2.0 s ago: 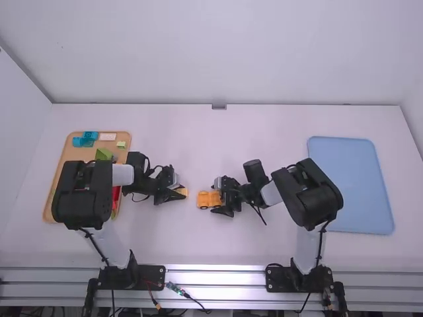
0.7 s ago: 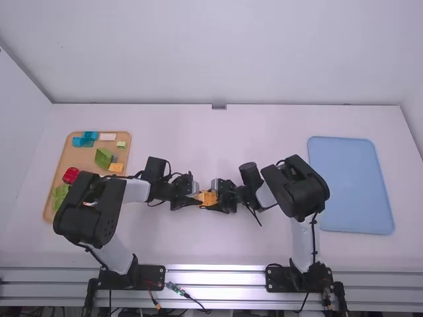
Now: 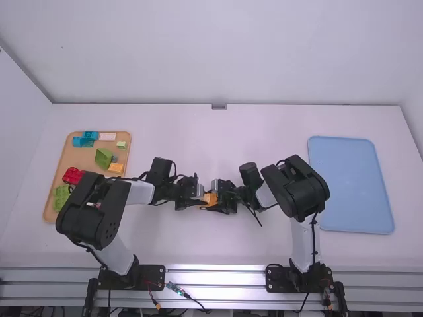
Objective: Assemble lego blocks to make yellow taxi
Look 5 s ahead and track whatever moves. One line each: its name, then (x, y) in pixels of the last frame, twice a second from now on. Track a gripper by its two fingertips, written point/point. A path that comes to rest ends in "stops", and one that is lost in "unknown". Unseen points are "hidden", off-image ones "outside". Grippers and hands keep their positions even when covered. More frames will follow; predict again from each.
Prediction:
robot's left gripper: (207, 195)/(207, 201) (206, 193)/(206, 200) (206, 196)/(206, 202) (206, 193)/(206, 204) (205, 187)/(206, 206) (203, 195)/(203, 195) (203, 197)/(203, 197) (205, 198)/(205, 198) (204, 200)/(204, 200) (209, 196)/(209, 196) (198, 179)/(198, 179)

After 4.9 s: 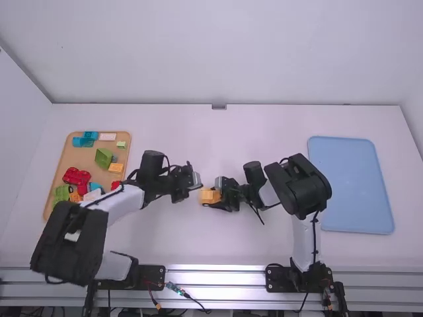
robot's left gripper: (202, 187)/(202, 187) (179, 160)/(191, 183) (168, 155)/(185, 174) (140, 149)/(164, 155) (113, 137)/(138, 132) (107, 161)/(126, 143) (109, 171)/(122, 151) (113, 174)/(124, 156) (116, 176)/(124, 160) (116, 177)/(121, 167) (117, 174)/(119, 169)
robot's right gripper: (210, 204)/(211, 190) (210, 209)/(211, 185) (220, 206)/(227, 183) (233, 190)/(246, 167) (234, 181)/(248, 158) (235, 177)/(250, 154) stops

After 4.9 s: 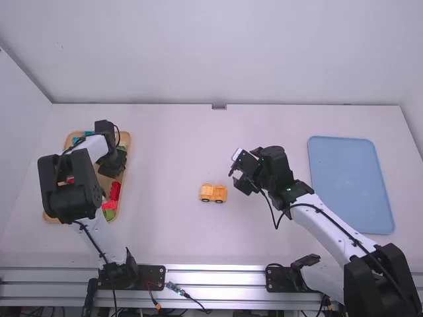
yellow sloped lego brick: hidden hidden hidden hidden (193, 167) (202, 167) (208, 167) (208, 168) (211, 167) (225, 162) (237, 175)
robot's left gripper: (117, 174)/(119, 169) (115, 171)/(118, 166) (122, 150)/(126, 146) (176, 161)/(181, 163) (192, 169)/(194, 173) (201, 168)/(202, 172) (207, 169)/(208, 174) (207, 170)/(208, 174) (205, 162)/(209, 178) (199, 162)/(207, 175) (194, 152)/(206, 164)
robot's right gripper: (235, 176)/(250, 153) (235, 176)/(250, 153) (225, 170)/(244, 148) (216, 168)/(230, 146) (216, 178)/(216, 155) (210, 178)/(209, 161) (209, 171)/(209, 160) (209, 168)/(209, 163) (209, 168)/(209, 162) (223, 161)/(225, 157) (234, 171)/(240, 168)

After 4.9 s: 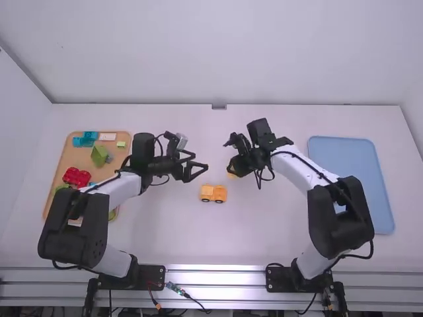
yellow sloped lego brick: (233, 173) (250, 183) (249, 187) (245, 192) stops
robot's left gripper: (195, 155)/(207, 167) (192, 148)/(206, 160) (192, 149)/(206, 159) (192, 149)/(205, 159) (192, 150)/(205, 160) (192, 150)/(205, 160) (192, 149)/(205, 160) (197, 158)/(205, 177) (194, 160)/(203, 181) (204, 174)/(203, 200) (214, 178)/(211, 204)
robot's right gripper: (229, 169)/(235, 166) (248, 176)/(255, 177) (247, 181)/(251, 188) (248, 188)/(250, 195) (247, 188)/(247, 199) (246, 183)/(252, 204) (238, 170)/(260, 182) (242, 175)/(261, 163) (244, 194)/(250, 170) (241, 202)/(242, 175) (242, 201)/(245, 177)

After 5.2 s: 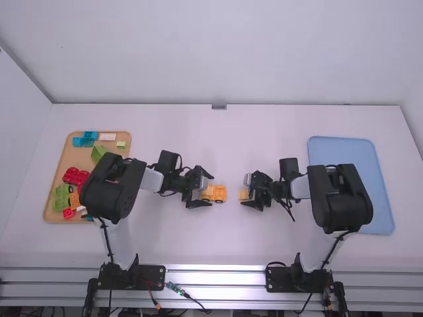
yellow sloped lego brick: (245, 195) (245, 194) (245, 193) (244, 193) (240, 192) (233, 191) (224, 191) (219, 192) stops
robot's left gripper: (214, 179)/(212, 204) (213, 180)/(212, 205) (212, 180)/(211, 205) (212, 180)/(211, 205) (212, 182)/(211, 202) (216, 188)/(215, 202) stops
robot's right gripper: (242, 202)/(244, 181) (242, 199)/(243, 186) (241, 200)/(243, 186) (242, 195)/(242, 190) (240, 196)/(241, 190) (229, 195)/(229, 188) (220, 194)/(221, 188) (218, 196)/(219, 189) stops

